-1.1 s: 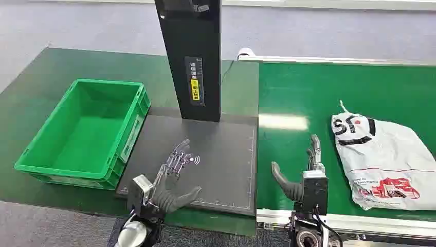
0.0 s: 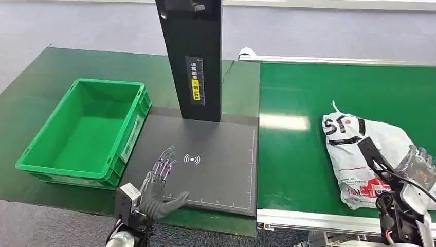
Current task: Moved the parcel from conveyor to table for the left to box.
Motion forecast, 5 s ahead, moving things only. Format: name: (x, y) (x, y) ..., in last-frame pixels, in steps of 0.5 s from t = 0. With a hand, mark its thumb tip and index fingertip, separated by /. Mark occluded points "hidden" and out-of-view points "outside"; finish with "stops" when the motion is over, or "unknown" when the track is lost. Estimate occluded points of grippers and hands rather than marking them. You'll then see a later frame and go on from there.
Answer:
white plastic parcel with black and red print: (375, 161) (370, 160) (367, 160) (364, 159) (368, 157) (367, 134) (358, 97) (245, 102) (191, 164) stops
left robot hand: (187, 193)/(173, 147) (187, 193)/(172, 147) (187, 194)/(171, 148) (185, 190)/(168, 146) (182, 190)/(164, 146) (171, 189)/(151, 146) (156, 186)/(131, 146) (151, 178)/(124, 139) (155, 173)/(126, 134) (158, 174)/(131, 135) (161, 174)/(135, 135)
right robot hand: (382, 162)/(412, 146) (374, 171)/(402, 158) (372, 174)/(400, 160) (361, 181)/(375, 171) (358, 177)/(369, 169) (357, 160)/(371, 152) (356, 136)/(373, 130) (268, 145)/(281, 131) (211, 192)/(208, 176) (211, 190)/(207, 173) (212, 190)/(209, 164)

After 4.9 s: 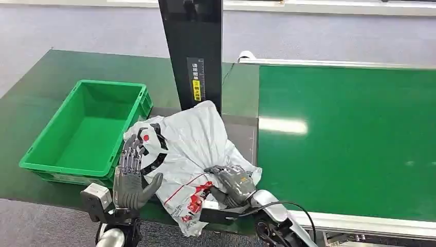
white plastic parcel with black and red print: (190, 161) (194, 166) (198, 171) (198, 171) (198, 171) (196, 163) (191, 150) (179, 131) (135, 96) (99, 100) (106, 114)
left robot hand: (161, 174)/(135, 135) (163, 173)/(137, 134) (172, 178)/(151, 141) (193, 190)/(184, 153) (201, 192)/(201, 167) (197, 185)/(197, 169) (190, 176)/(188, 161) (178, 157)/(174, 143) (142, 106)/(137, 95) (104, 97)/(92, 87) (121, 109)/(110, 95)
right robot hand: (211, 188)/(206, 170) (221, 188)/(232, 140) (248, 166)/(280, 116) (257, 163)/(290, 115) (262, 162)/(294, 117) (261, 164)/(292, 125) (258, 166)/(286, 135) (256, 170)/(282, 144) (256, 176)/(283, 150) stops

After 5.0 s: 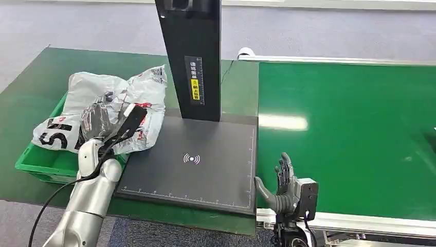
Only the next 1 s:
left robot hand: (121, 109)/(110, 95) (113, 117)/(87, 78) (83, 106)/(10, 87)

